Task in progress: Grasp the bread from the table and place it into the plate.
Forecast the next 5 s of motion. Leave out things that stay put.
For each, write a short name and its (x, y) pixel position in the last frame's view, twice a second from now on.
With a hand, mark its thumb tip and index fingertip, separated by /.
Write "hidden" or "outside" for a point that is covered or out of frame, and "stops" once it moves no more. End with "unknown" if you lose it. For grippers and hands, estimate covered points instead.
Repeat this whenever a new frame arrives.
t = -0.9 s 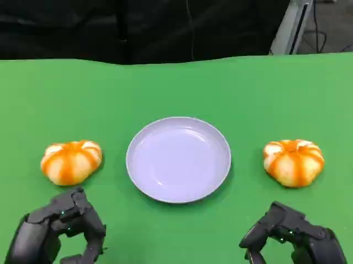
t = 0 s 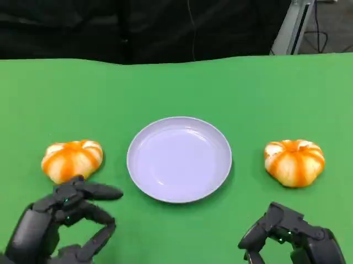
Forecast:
orange striped bread roll: (72, 162) (72, 162) (72, 162) (72, 162) (72, 162) (72, 162) (72, 163) (78, 154) (96, 132) (152, 115) (189, 137)
left robot hand: (114, 224)/(123, 194) (105, 209)/(108, 173) (96, 193)/(93, 152) (88, 180)/(82, 137) (86, 180)/(86, 144) (85, 179)/(87, 146) (81, 177)/(87, 150) (89, 169)/(95, 142) (105, 147)/(111, 120) (156, 134)/(168, 106) (194, 153)/(208, 128)
right robot hand: (248, 251)/(239, 246) (247, 253)/(238, 248) (246, 255)/(237, 249) (246, 256)/(236, 251) (246, 257)/(236, 252) (246, 256)/(236, 251) (245, 256)/(235, 251) (244, 255)/(234, 250) (243, 254)/(233, 248) (244, 255)/(234, 250) (244, 257)/(234, 251)

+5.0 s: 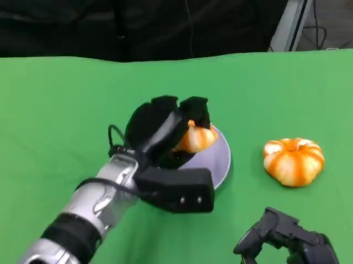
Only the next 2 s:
orange striped bread roll: (189, 137) (174, 166) stops
left robot hand: (194, 153)/(208, 128) (186, 177)/(200, 114) (185, 175)/(196, 104) (191, 169)/(195, 104) (129, 186)/(143, 164)

